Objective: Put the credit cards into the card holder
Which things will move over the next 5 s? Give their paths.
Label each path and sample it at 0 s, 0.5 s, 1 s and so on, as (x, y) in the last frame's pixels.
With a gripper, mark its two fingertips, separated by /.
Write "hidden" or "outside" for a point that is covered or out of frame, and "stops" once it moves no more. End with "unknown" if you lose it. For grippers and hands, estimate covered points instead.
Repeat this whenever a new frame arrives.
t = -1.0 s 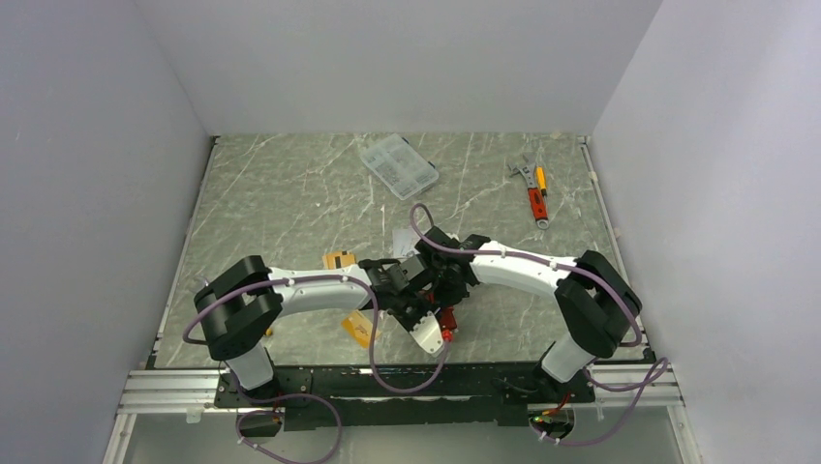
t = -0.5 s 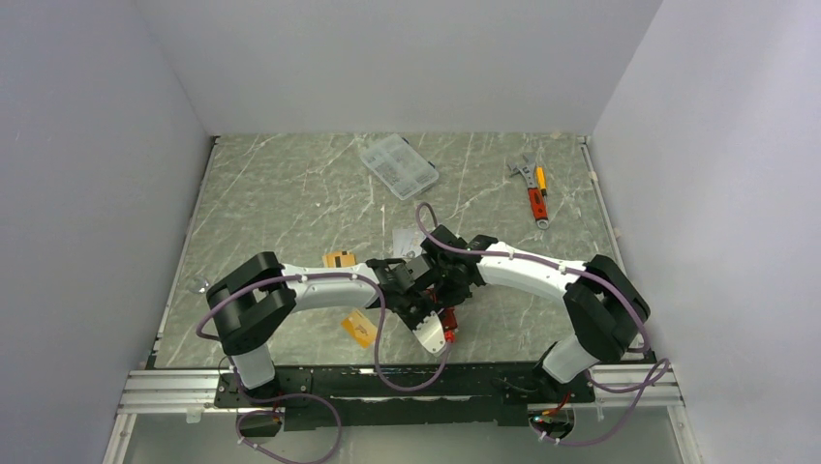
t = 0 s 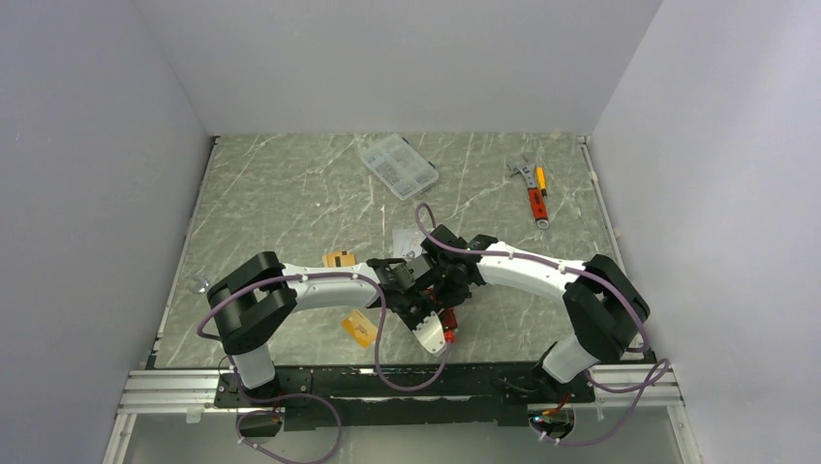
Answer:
robot's left gripper: (427, 309)/(421, 316) (427, 310)/(421, 316) (427, 310)/(421, 316) (427, 310)/(421, 316) (427, 309)/(421, 316) (427, 309)/(420, 316) (426, 304)/(399, 329) (417, 301)/(394, 326) (402, 295)/(401, 297) (330, 264)/(330, 269) (306, 233)/(308, 237)

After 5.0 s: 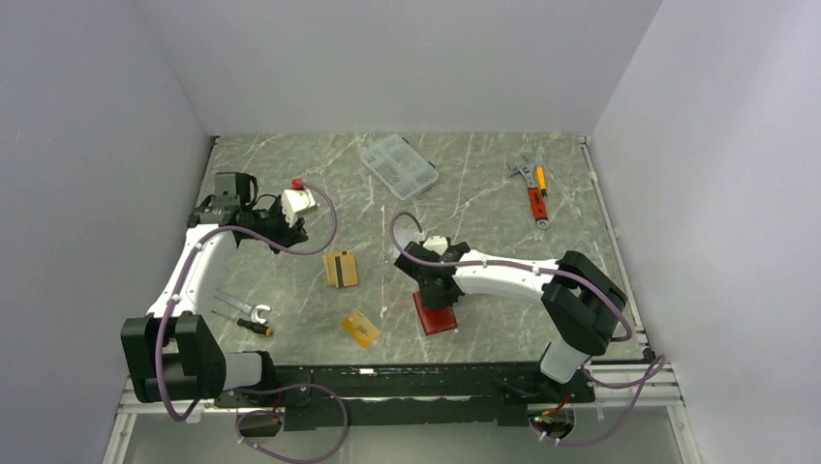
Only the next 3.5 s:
robot's left gripper: (306, 233)/(308, 237) (300, 233)/(303, 237) (294, 222)/(311, 249) (272, 219)/(296, 236) (279, 222)/(303, 236) (279, 225)/(307, 241) (265, 229)/(298, 238) (267, 218)/(301, 228)
robot's right gripper: (435, 310)/(440, 309) (418, 267)/(431, 266) (452, 228)/(487, 233) (527, 223)/(559, 239) (551, 220)/(582, 240) (538, 224)/(572, 238) stops

